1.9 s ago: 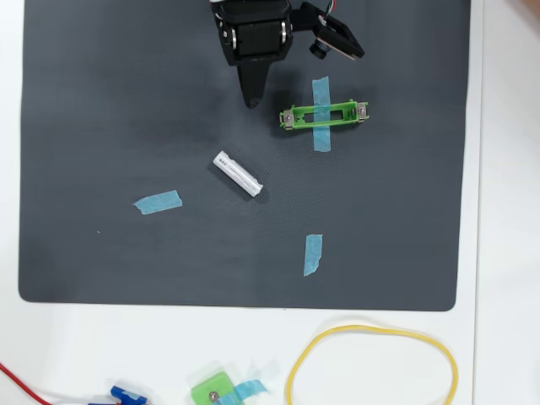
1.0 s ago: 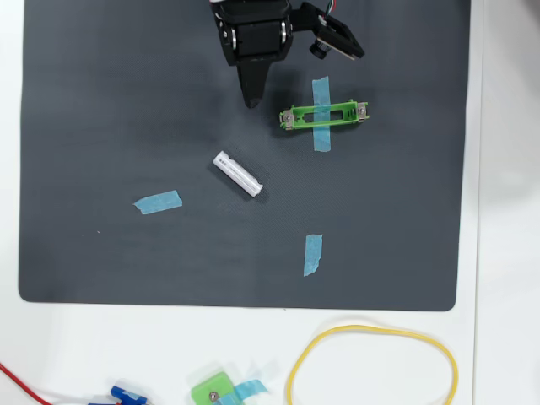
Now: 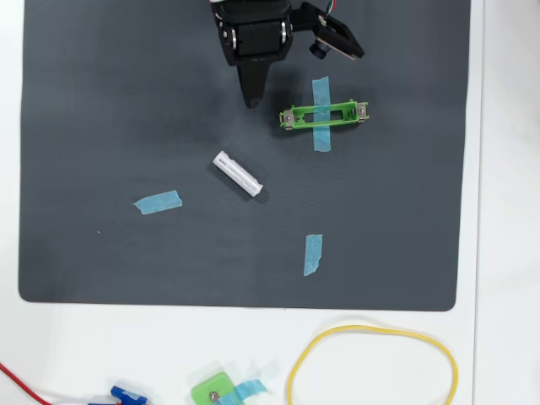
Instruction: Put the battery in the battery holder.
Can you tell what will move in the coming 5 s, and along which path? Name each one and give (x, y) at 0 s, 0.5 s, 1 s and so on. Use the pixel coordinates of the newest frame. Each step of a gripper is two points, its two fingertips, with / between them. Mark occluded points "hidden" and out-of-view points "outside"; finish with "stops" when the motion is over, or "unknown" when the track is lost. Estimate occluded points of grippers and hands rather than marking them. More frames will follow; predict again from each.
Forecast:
gripper: (256, 105)/(256, 105) (256, 105)/(256, 105) (256, 105)/(256, 105) (258, 112)/(258, 112) (258, 109)/(258, 109) (247, 144)/(247, 144) (252, 141)/(252, 141) (229, 136)/(229, 136) (210, 126)/(210, 126) (222, 131)/(222, 131) (253, 125)/(253, 125)

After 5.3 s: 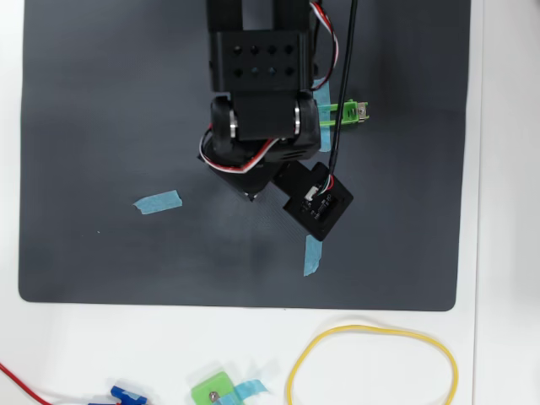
gripper: (261, 133)/(261, 133) (265, 145)/(260, 152) (266, 151)/(258, 162) (265, 151)/(251, 170) (266, 151)/(251, 169) (266, 150)/(251, 169) (263, 146)/(249, 164) (263, 152)/(249, 169) (257, 153)/(253, 158) (257, 149)/(253, 154) (287, 123)/(285, 130)

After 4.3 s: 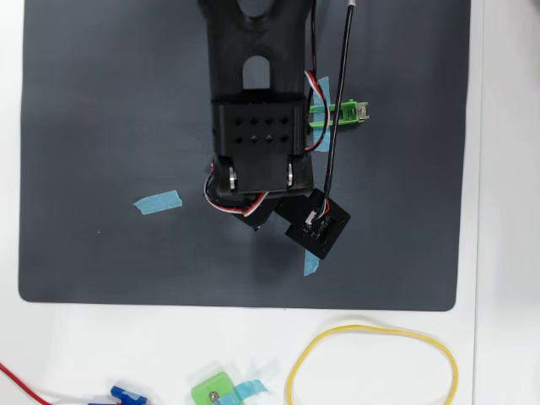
white cylindrical battery: hidden hidden (313, 123) (325, 118) (334, 114) (342, 110) (336, 105) (333, 105) (337, 111) (337, 111) (331, 114)
gripper: (257, 153)/(253, 158) (270, 134)/(268, 140) (307, 110)/(307, 117) (330, 100)/(329, 107) (339, 95)/(339, 102) (347, 89)/(347, 96) (344, 88)/(344, 94) (336, 82)/(337, 89) (341, 90)/(341, 96) (341, 90)/(341, 96) (335, 94)/(335, 100)

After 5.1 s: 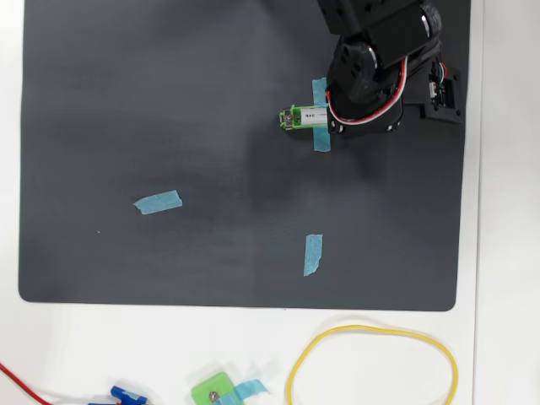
gripper: (335, 94)/(335, 100) (335, 94)/(335, 100) (334, 94)/(335, 100) (329, 84)/(329, 91) (330, 83)/(331, 90) (332, 83)/(333, 89) (332, 83)/(333, 89) (332, 83)/(333, 89) (330, 83)/(330, 89) (333, 81)/(334, 88) (334, 81)/(335, 87)

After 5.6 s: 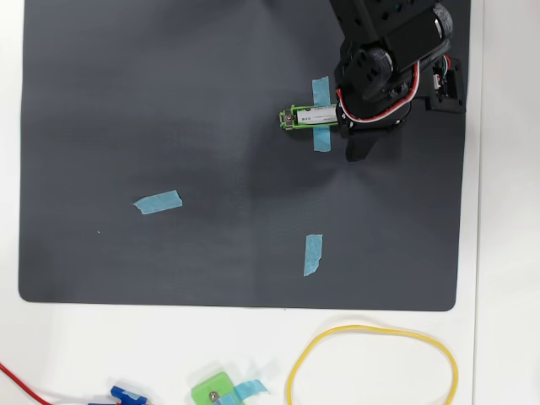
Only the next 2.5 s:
gripper: (336, 83)/(339, 131) (337, 83)/(338, 84) (337, 83)/(337, 83) (342, 79)/(342, 79) (295, 96)/(295, 96) unknown

